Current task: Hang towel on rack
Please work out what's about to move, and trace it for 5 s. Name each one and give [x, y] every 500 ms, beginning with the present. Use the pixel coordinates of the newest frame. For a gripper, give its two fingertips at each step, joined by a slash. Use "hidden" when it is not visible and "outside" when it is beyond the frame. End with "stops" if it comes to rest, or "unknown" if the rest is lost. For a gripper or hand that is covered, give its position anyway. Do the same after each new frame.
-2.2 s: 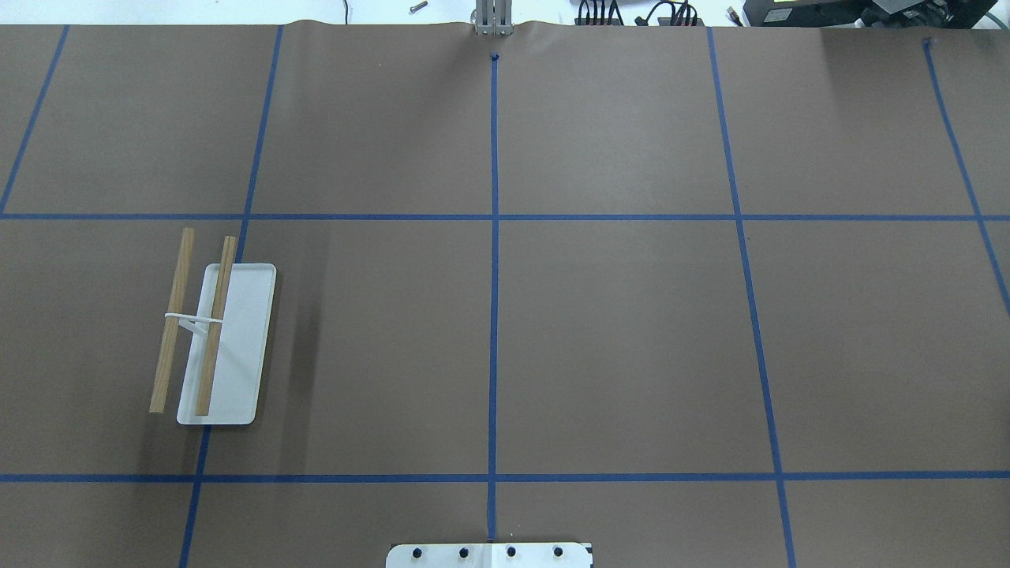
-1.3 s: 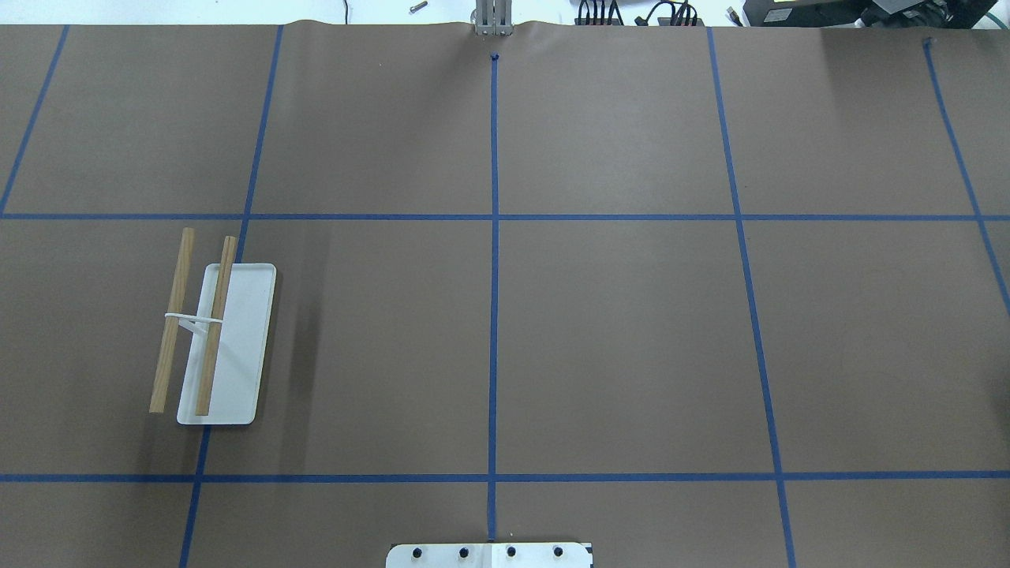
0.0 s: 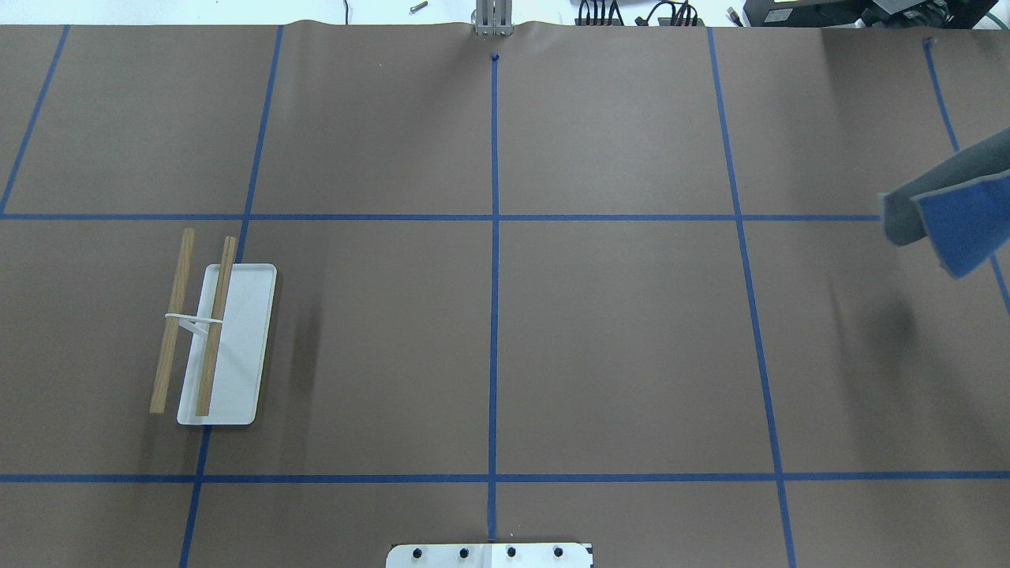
blue and grey towel: [963, 205] [800, 211] [637, 218] [546, 249] [515, 267] [499, 265] [491, 268] stops
robot's left gripper: outside outside [11, 131]/[56, 96] [200, 153]/[245, 106] [329, 195]/[373, 144] [405, 219]/[448, 163] [440, 242]/[482, 186] [449, 239]/[480, 198] [466, 222]/[467, 220] stops
robot's right gripper: outside [850, 133]/[852, 132] [654, 168]/[656, 167] [553, 206]/[554, 204] [496, 223]/[497, 221] [478, 223]/[479, 221] [467, 236]/[468, 234] stops

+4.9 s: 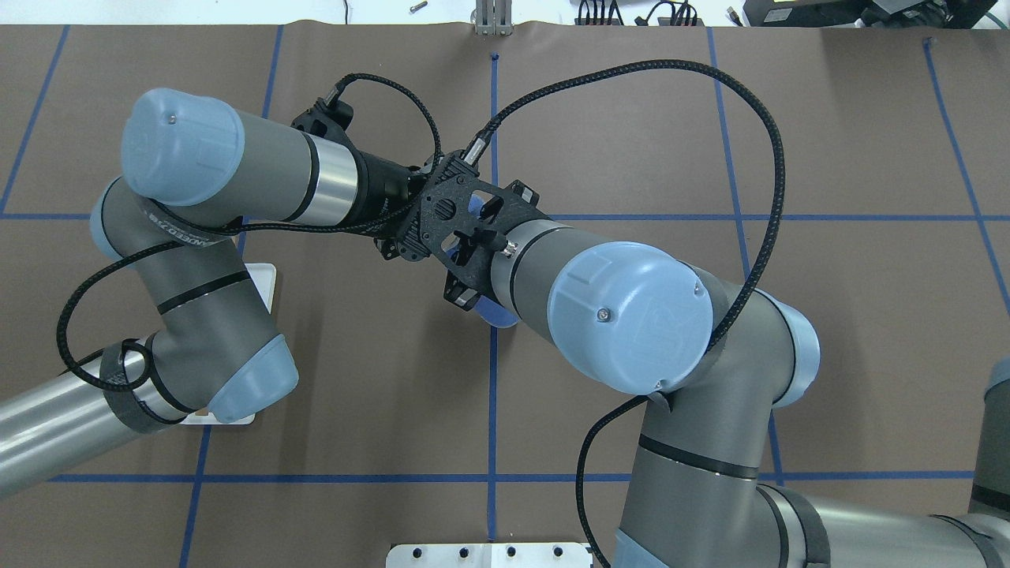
blue and grey towel: [484, 265] [483, 265] [467, 264] [420, 256] [350, 253] [283, 271] [231, 281] [216, 285] [204, 289] [215, 290] [215, 290]
robot's left gripper: [464, 221]/[467, 217] [464, 217]/[464, 216] [451, 196]/[451, 196] [407, 173]/[408, 173] [350, 198]/[350, 197] [266, 217]/[266, 217] [188, 237]/[188, 237] [139, 250]/[139, 250] [130, 254]/[131, 254] [83, 242]/[118, 243] outside/[51, 216]
robot's right gripper: [461, 233]/[462, 231] [461, 230]/[462, 228] [458, 247]/[498, 209] [515, 200]/[576, 155] [620, 138]/[676, 106] [698, 104]/[748, 72] [790, 85]/[833, 53] [871, 88]/[912, 59] [949, 94]/[991, 64] [1000, 119]/outside outside

